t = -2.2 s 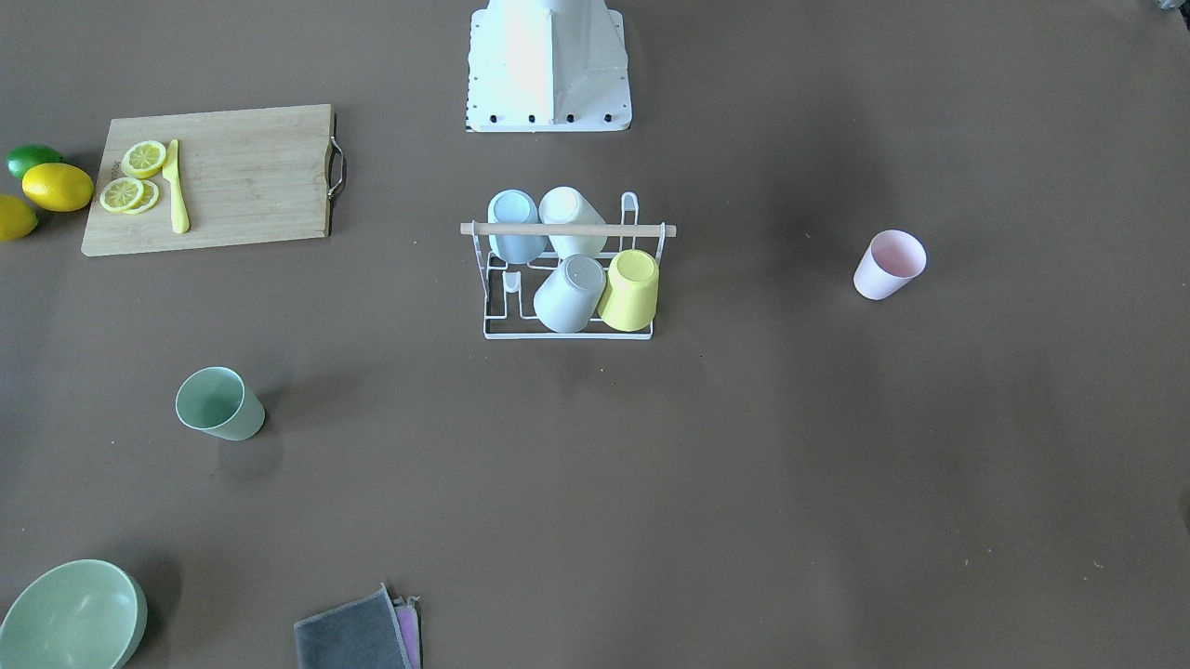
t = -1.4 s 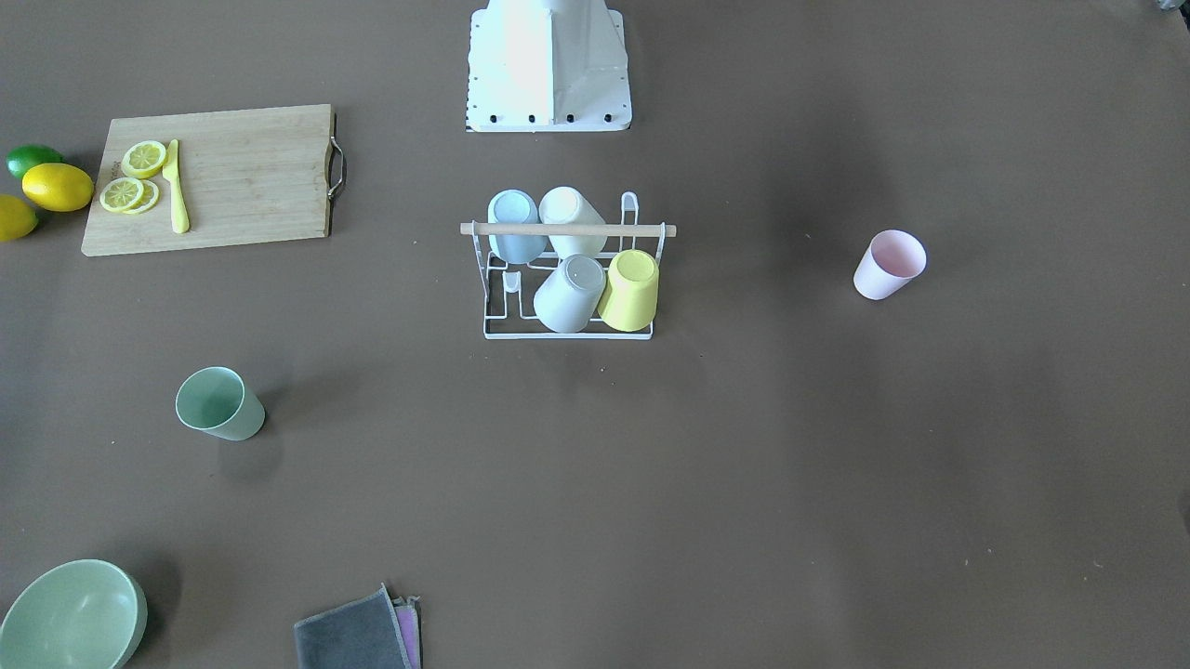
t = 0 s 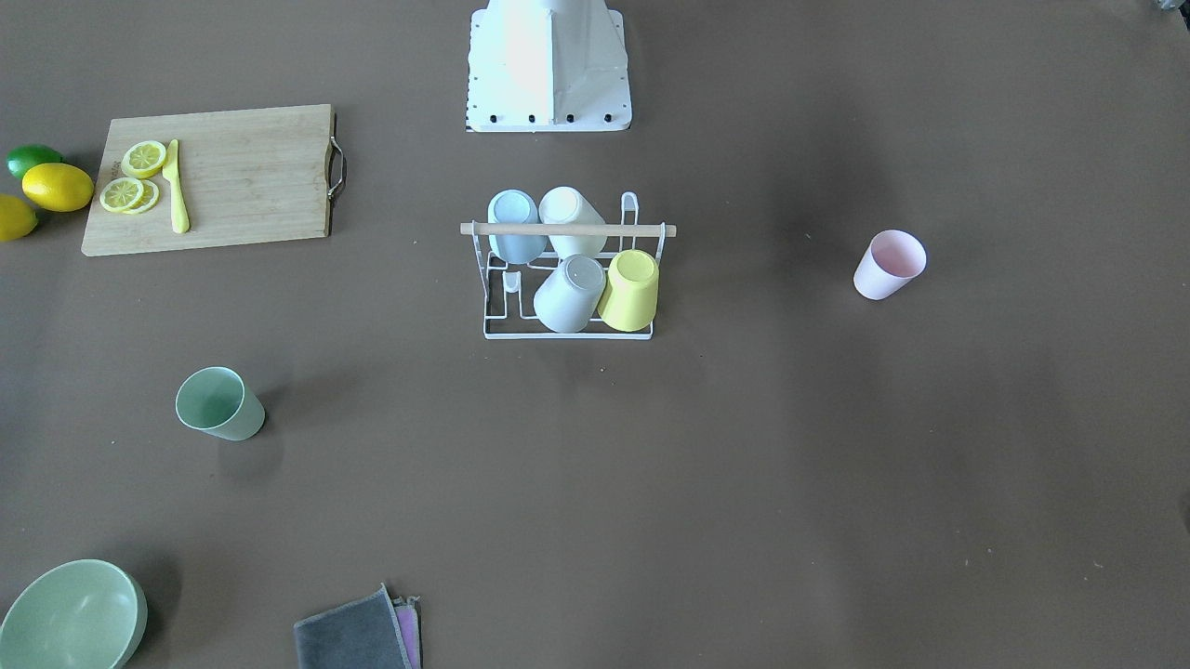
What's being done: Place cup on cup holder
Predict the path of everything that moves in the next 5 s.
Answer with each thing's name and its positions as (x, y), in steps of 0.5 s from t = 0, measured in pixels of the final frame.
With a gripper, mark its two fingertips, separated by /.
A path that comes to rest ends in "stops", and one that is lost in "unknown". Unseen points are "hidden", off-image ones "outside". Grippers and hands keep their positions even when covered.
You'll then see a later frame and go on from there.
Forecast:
robot's left gripper: outside outside outside outside outside outside outside outside (1096, 294)/(1019, 289) (950, 298)/(883, 277) (918, 295)/(860, 261)
robot's right gripper: outside outside outside outside outside outside outside (34, 434)/outside (209, 454)/(119, 461) (238, 472)/(155, 490) (257, 475)/(178, 498)

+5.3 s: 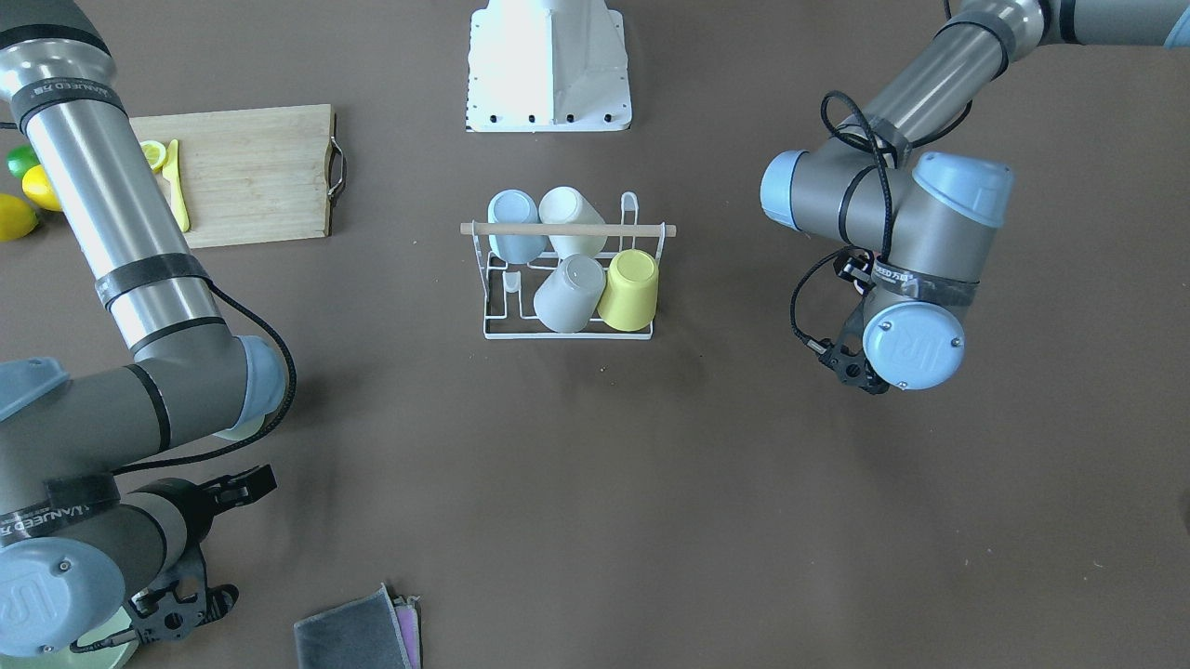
pink cup: hidden hidden hidden hidden (900, 264) (908, 260) (920, 255) (908, 256) (865, 247) (820, 237) (785, 221)
robot's left gripper: (906, 296)/(850, 260) (895, 296)/(843, 260) (902, 299)/(849, 264) (911, 288)/(860, 253) (916, 279)/(868, 248) (926, 266)/(879, 237) (947, 256)/(905, 232) (938, 251)/(900, 226) (900, 254)/(864, 225) (843, 262)/(808, 228) (766, 225)/(732, 190)
robot's right gripper: (258, 475)/(179, 501) (256, 459)/(180, 483) (277, 433)/(202, 452) (294, 419)/(221, 439) (287, 414)/(217, 437) (281, 412)/(211, 434) (275, 404)/(205, 427) (273, 400)/(202, 424) (260, 402)/(210, 420) (240, 411)/(188, 429) (229, 419)/(172, 439)

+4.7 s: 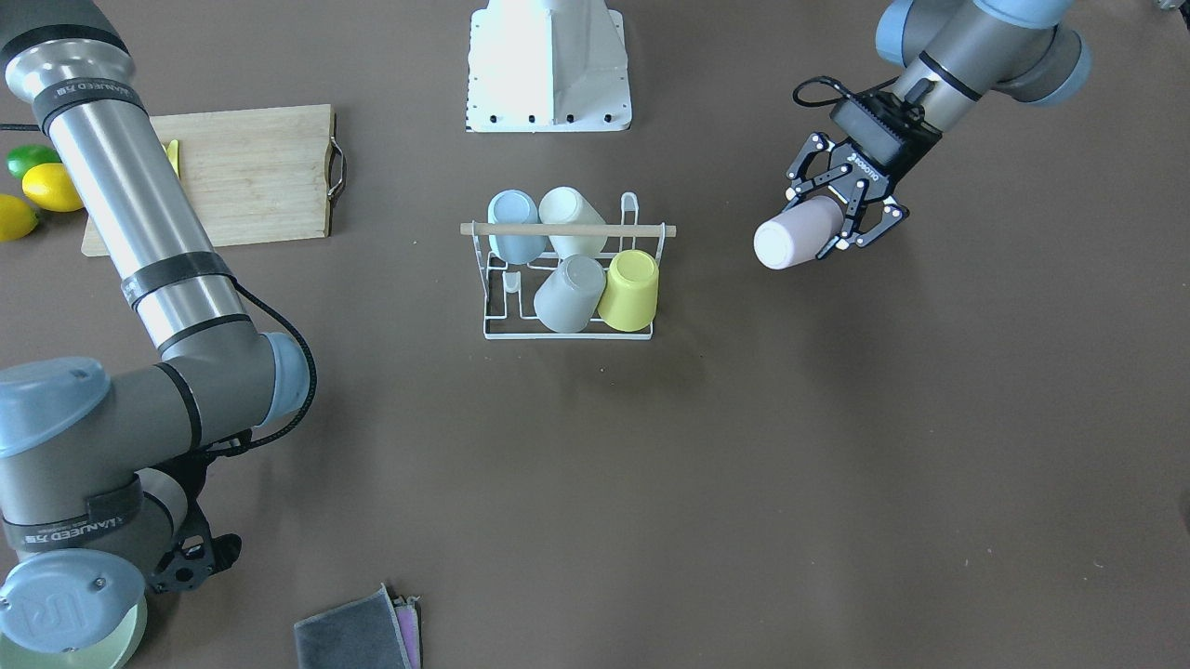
pink cup: (798, 232) (758, 195) (705, 144) (670, 139) (651, 147) (644, 158) (638, 184) (634, 205) (631, 221) stops
mint green cup: hidden hidden (244, 403) (281, 423) (341, 413) (419, 366) (496, 297) (522, 269) (532, 258) (533, 265) (532, 274)
robot's left gripper: (803, 250)/(769, 215) (739, 197)/(705, 163) (710, 164)/(673, 133) (682, 159)/(640, 129) (672, 168)/(629, 139) (661, 183)/(618, 153) (656, 210)/(612, 181) (651, 218)/(608, 190) (663, 217)/(604, 177) (697, 179)/(636, 131) (804, 230)/(741, 184)
robot's right gripper: (225, 417)/(171, 436) (252, 415)/(193, 438) (287, 411)/(226, 439) (326, 442)/(266, 477) (388, 422)/(334, 465) (481, 352)/(437, 406) (545, 269)/(513, 326) (561, 252)/(533, 306) (567, 239)/(544, 293) (566, 251)/(544, 304) (566, 257)/(544, 309)

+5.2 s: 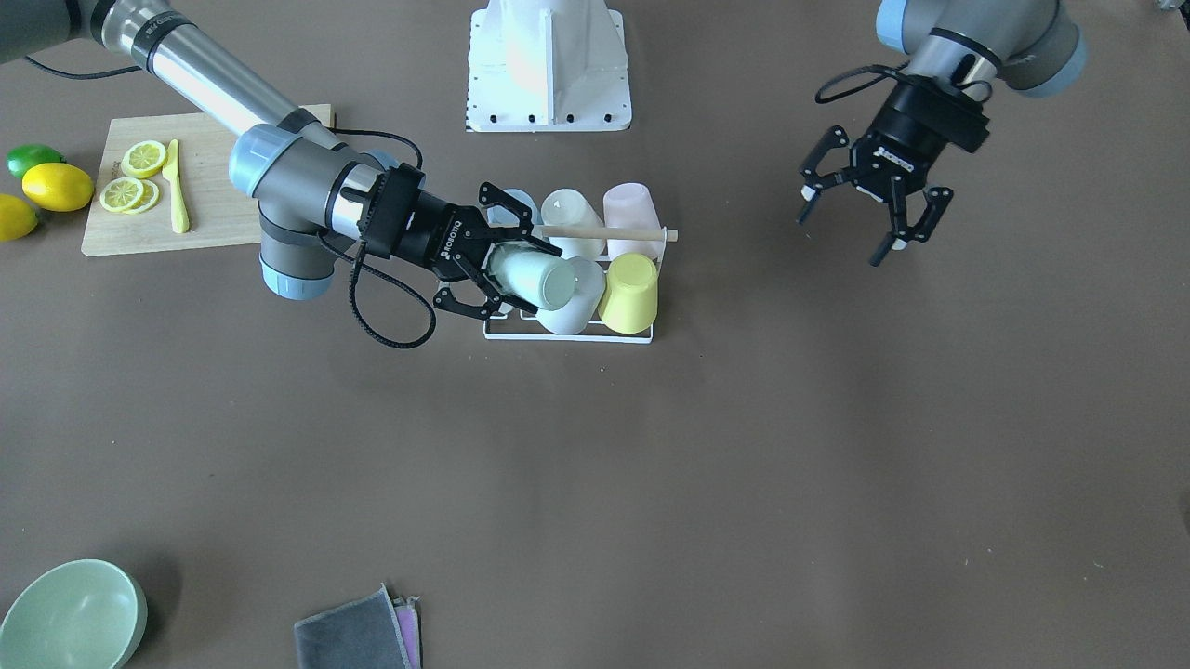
mint green cup: (532, 277) (528, 281) (524, 285) (516, 289) (508, 294) stops
robot's left gripper: (860, 261)/(794, 221) (1067, 284)/(999, 275) outside/(1167, 229) outside outside outside stops
robot's right gripper: (565, 259)/(543, 311) (562, 266)/(539, 317) (556, 267)/(534, 318) (548, 259)/(527, 311) (538, 260)/(517, 311) (530, 250)/(498, 323) (480, 306)/(433, 384) (365, 458)/(273, 527) (295, 451)/(192, 481) (240, 382)/(148, 383) (154, 333)/(75, 320)

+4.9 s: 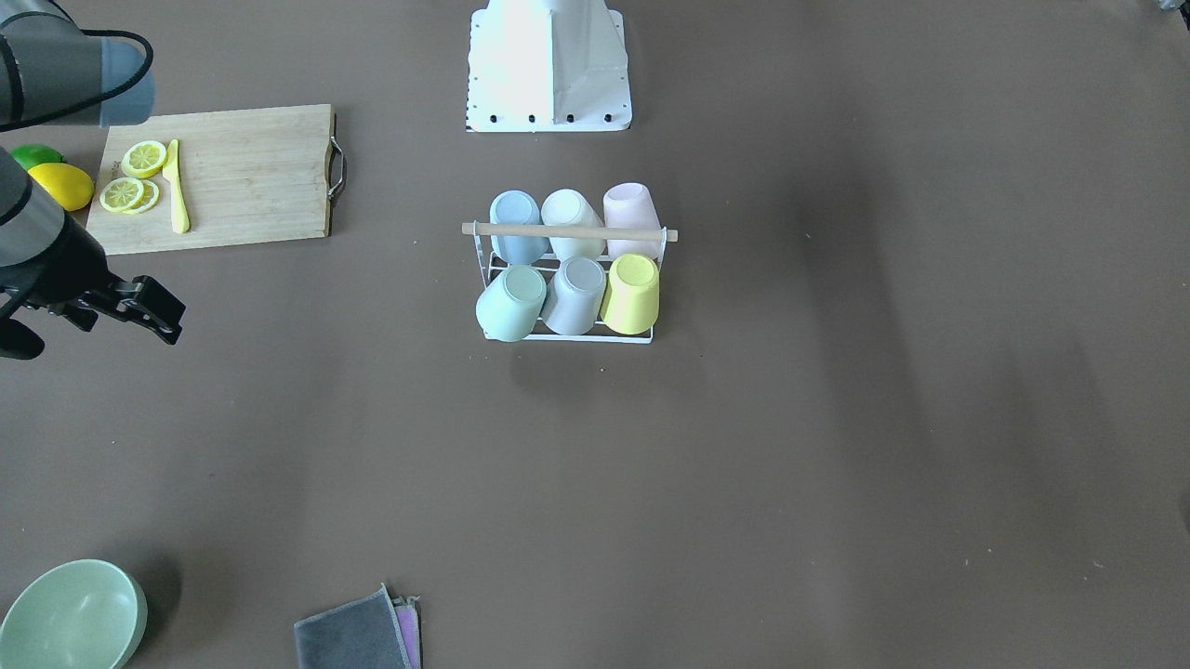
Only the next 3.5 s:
robot's right gripper: (178, 340)/(97, 329) (49, 306)/outside outside outside outside stops

